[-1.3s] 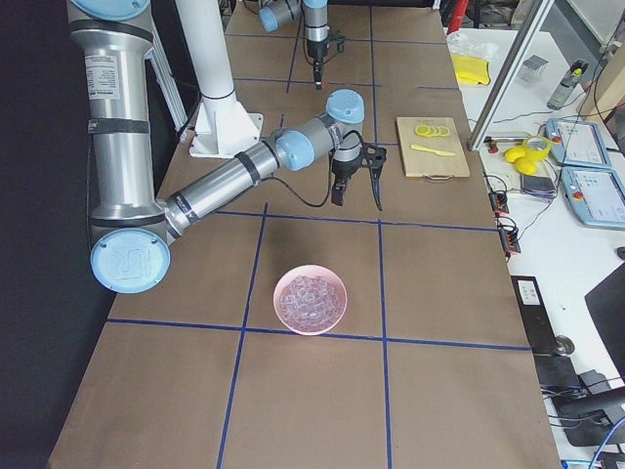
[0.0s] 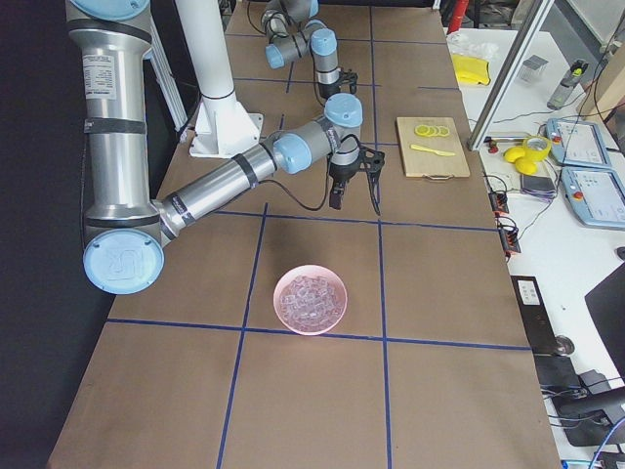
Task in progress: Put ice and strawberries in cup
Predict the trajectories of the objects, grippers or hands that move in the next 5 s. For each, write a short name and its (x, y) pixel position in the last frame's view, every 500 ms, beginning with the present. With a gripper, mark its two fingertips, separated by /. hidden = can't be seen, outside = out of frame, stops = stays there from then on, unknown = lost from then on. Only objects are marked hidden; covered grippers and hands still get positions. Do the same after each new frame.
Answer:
robot's left gripper: (331, 122)/(331, 127) (331, 122)/(330, 127) (331, 118)/(330, 128) (330, 116)/(330, 128) (334, 92)/(331, 105) (341, 45)/(335, 57) (357, 4)/(349, 14) outside outside stops
robot's right gripper: (345, 183)/(337, 207) (345, 182)/(337, 207) (345, 181)/(337, 206) (345, 180)/(337, 205) (352, 186)/(344, 212) (365, 217)/(360, 246) (373, 252)/(373, 286) (379, 275)/(383, 312) (381, 275)/(385, 313) (372, 273)/(375, 308) (368, 274)/(370, 309)

